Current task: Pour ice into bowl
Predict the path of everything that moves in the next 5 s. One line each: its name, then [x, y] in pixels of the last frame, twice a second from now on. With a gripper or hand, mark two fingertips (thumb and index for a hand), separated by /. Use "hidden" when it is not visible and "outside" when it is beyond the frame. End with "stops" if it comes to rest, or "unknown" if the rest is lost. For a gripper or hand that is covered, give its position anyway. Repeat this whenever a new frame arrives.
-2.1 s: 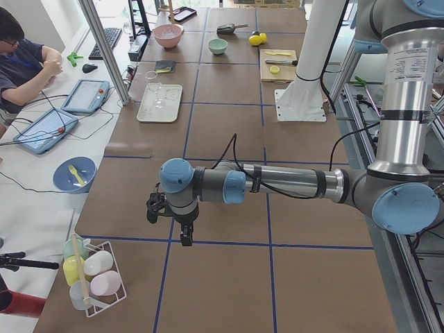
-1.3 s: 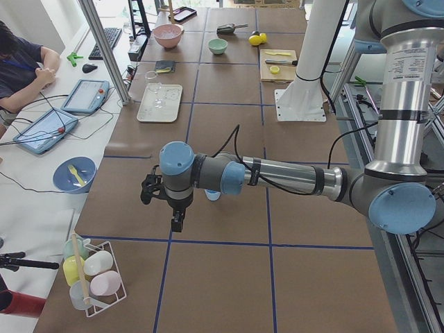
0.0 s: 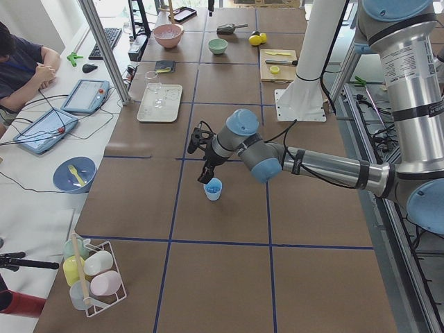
green bowl: [218, 46] [218, 46] [218, 47] [218, 47] [218, 48] [218, 49] [217, 49] [216, 55] [215, 73] [214, 86] [214, 98]
robot's left gripper: [200, 181]/[206, 161] [206, 187]/[210, 167] [210, 189]/[212, 169] [211, 189]/[213, 170] [211, 189]/[214, 169] [218, 186]/[219, 168] [223, 189]/[223, 171] [231, 187]/[229, 170] [232, 196]/[230, 178] [226, 195]/[224, 178] [221, 198]/[219, 180]
robot's right gripper: [212, 20]/[213, 16] [215, 31]/[217, 27] [217, 41]/[218, 35] [218, 46]/[219, 42] [220, 47]/[220, 46] [220, 46]/[220, 46] [221, 45]/[221, 45] [218, 54]/[218, 54] [220, 71]/[220, 71] [220, 88]/[220, 88] [220, 102]/[220, 102]

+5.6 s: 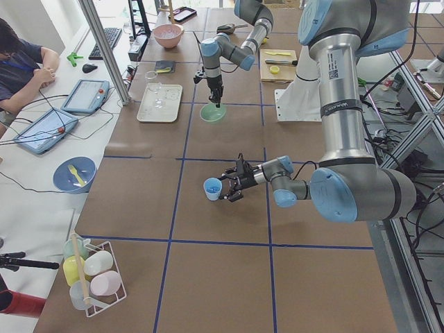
light blue cup: [213, 189] [213, 189] [213, 189] [213, 189] [213, 189] [212, 189] [211, 188] [208, 178] [205, 169] [203, 158] [202, 147]
green bowl: [213, 113] [214, 117] [215, 121] [216, 125] stops
ice cube: [213, 187] [213, 187] [213, 187] [213, 187] [213, 187] [212, 188] [211, 187] [208, 177] [205, 168] hidden hidden
clump of ice cubes: [213, 188] [213, 188] [213, 188] [213, 188] [213, 188] [212, 188] [211, 187] [208, 178] [205, 169] hidden hidden
robot's left gripper: [219, 198]/[217, 181] [218, 197]/[217, 181] [217, 199]/[217, 183] [217, 200]/[216, 184] [215, 202]/[214, 186] [211, 202]/[210, 186] [208, 201]/[207, 186] [206, 198]/[205, 186] [199, 183]/[201, 172] [197, 167]/[201, 157] [195, 150]/[200, 142]
robot's right gripper: [219, 108]/[219, 108] [221, 112]/[222, 112] [223, 116]/[224, 115] [220, 118]/[221, 118] [218, 121]/[223, 113] [216, 118]/[222, 110] [209, 110]/[216, 103] [203, 101]/[211, 94] [208, 87]/[214, 79] [213, 81]/[218, 74] [215, 81]/[219, 74]

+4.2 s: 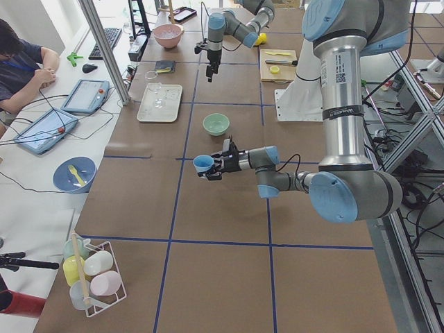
light blue cup: [204, 165] [203, 154] [202, 142] [202, 133] [205, 129] [209, 126] [211, 122] [212, 117] [214, 118] stops
robot's left gripper: [198, 176]/[201, 165] [196, 161]/[200, 152] [194, 145]/[199, 139] [193, 136]/[198, 133] [195, 130]/[200, 130] [202, 128]/[206, 129] [204, 121]/[208, 125] [208, 117]/[212, 124] [209, 115]/[214, 124] [209, 117]/[214, 128] [209, 118]/[214, 129]

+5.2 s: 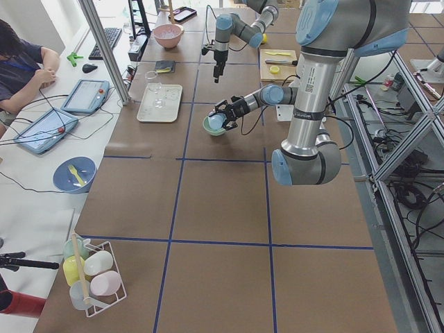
light blue cup: [216, 121] [216, 121] [216, 120] [216, 119] [216, 117] [216, 113] [216, 116] [216, 119] [214, 141] [214, 158] [213, 172]
robot's left gripper: [209, 118]/[214, 129] [209, 118]/[214, 130] [209, 117]/[214, 128] [209, 116]/[214, 127] [210, 117]/[214, 124] [212, 116]/[214, 119] [213, 115]/[215, 114] [212, 129]/[213, 125] [210, 152]/[212, 144] [209, 170]/[211, 160] [207, 184]/[209, 172]

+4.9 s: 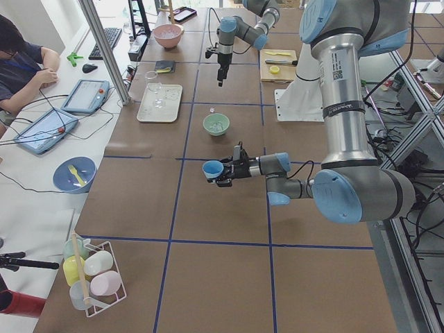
light blue cup: [213, 171] [212, 176] [211, 178] [211, 181] [211, 184] [211, 187] stops
hand on the left: [50, 70]/[57, 76] [50, 70]/[57, 76] [50, 70]/[57, 76] [50, 70]/[57, 76] [50, 70]/[57, 76] [50, 70]/[57, 75] [51, 69]/[58, 75] [52, 69]/[58, 74] [55, 66]/[61, 72] [65, 58]/[73, 63] [66, 60]/[74, 64]
hand on the right: [44, 69]/[42, 74] [44, 69]/[42, 74] [44, 69]/[42, 74] [44, 69]/[42, 74] [44, 69]/[42, 74] [44, 70]/[42, 74] [42, 70]/[40, 75] [39, 71]/[38, 76] [36, 72]/[35, 78] [30, 74]/[29, 81] [30, 75]/[30, 81]
robot's left gripper: [207, 182]/[209, 170] [206, 185]/[208, 174] [205, 186]/[206, 175] [205, 189]/[206, 178] [205, 192]/[206, 180] [206, 194]/[208, 179] [206, 195]/[208, 180] [206, 196]/[208, 181] [204, 194]/[207, 178] [202, 192]/[204, 176] [200, 190]/[203, 174]
robot's right gripper: [221, 88]/[225, 82] [223, 92]/[227, 85] [222, 93]/[226, 86] [223, 94]/[227, 87] [222, 98]/[226, 90] [219, 106]/[223, 98] [217, 113]/[221, 105] [216, 117]/[221, 108] [217, 120]/[221, 111] [219, 122]/[222, 114] [221, 123]/[223, 118]

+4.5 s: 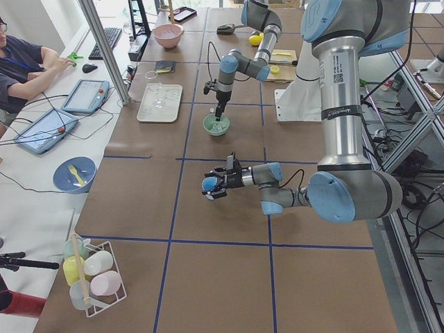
green bowl: [216, 125] [217, 124] [218, 123] [219, 122] [218, 107] [216, 88] [216, 72] [218, 58] [220, 47] [222, 42] [223, 43]
clump of ice cubes: [217, 128] [218, 127] [219, 126] [221, 126] [219, 110] [217, 91] [217, 75] [219, 60] [221, 49] [222, 45] [224, 45]
robot's left gripper: [202, 192]/[205, 176] [201, 190]/[203, 174] [197, 185]/[200, 170] [187, 181]/[191, 166] [169, 191]/[178, 178] [162, 193]/[174, 181] [168, 198]/[181, 184] [173, 200]/[184, 182] [177, 202]/[188, 184] [179, 207]/[190, 188] [179, 207]/[189, 188]
robot's right gripper: [218, 122]/[222, 113] [221, 123]/[223, 118] [223, 122]/[223, 121] [222, 118]/[222, 117] [220, 105]/[220, 105] [218, 85]/[219, 84] [218, 68]/[218, 67] [219, 55]/[219, 55] [221, 45]/[221, 44] [223, 43]/[223, 43] [226, 43]/[227, 41]

